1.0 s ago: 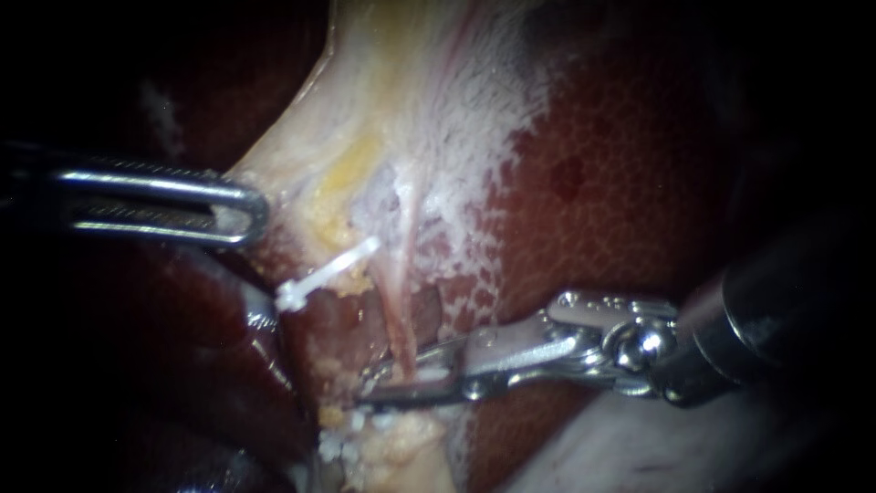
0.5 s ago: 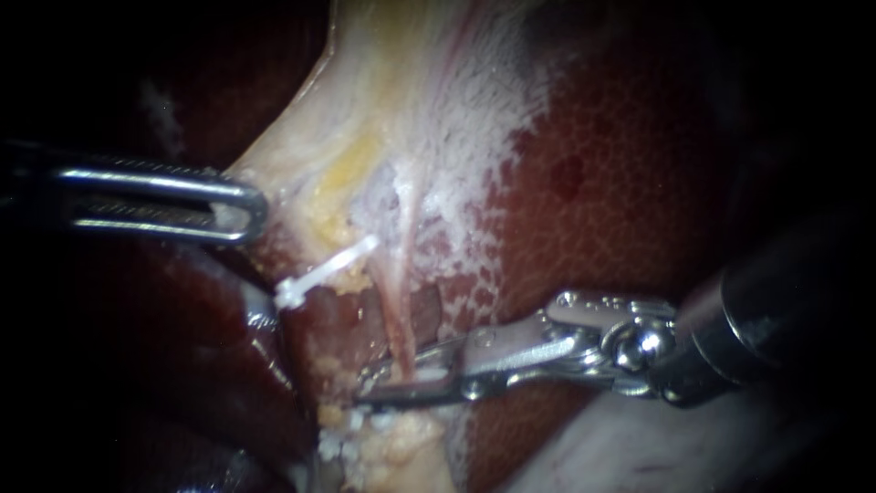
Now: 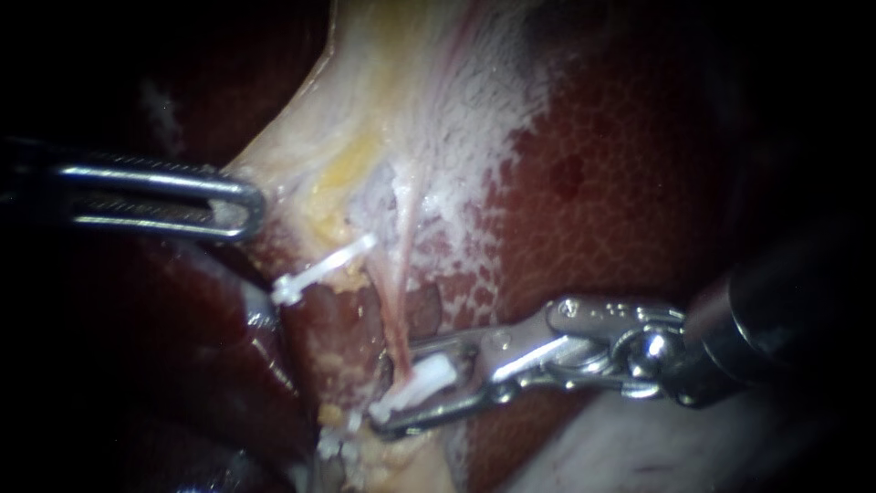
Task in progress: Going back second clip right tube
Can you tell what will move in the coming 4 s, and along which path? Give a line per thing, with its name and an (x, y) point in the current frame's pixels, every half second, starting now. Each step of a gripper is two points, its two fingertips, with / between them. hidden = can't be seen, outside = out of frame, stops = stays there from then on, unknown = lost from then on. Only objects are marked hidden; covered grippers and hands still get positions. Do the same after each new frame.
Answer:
gallbladder: (364, 134) (364, 134) (364, 134) (364, 134) (365, 133) (365, 132) (376, 131) (391, 131) (396, 131)
white surgical clip: (415, 388) (411, 389) (411, 387) (414, 384) (415, 382) (416, 380) (423, 374) (430, 369) (433, 368)
white surgical clip: (323, 270) (322, 270) (322, 270) (323, 269) (324, 266) (324, 263) (342, 263) (380, 266) (387, 266)
left gripper: (261, 214)/(256, 200) (261, 214)/(256, 200) (261, 214)/(256, 200) (262, 213)/(257, 199) (263, 210)/(258, 197) (265, 208)/(259, 195) (285, 213)/(279, 200) (325, 226)/(318, 213) (333, 227)/(324, 214)
right gripper: (381, 357)/(375, 430) (372, 361)/(368, 437) (374, 359)/(373, 440) (398, 341)/(400, 428) (447, 305)/(449, 399) (495, 270)/(498, 369) (515, 256)/(518, 358) stops

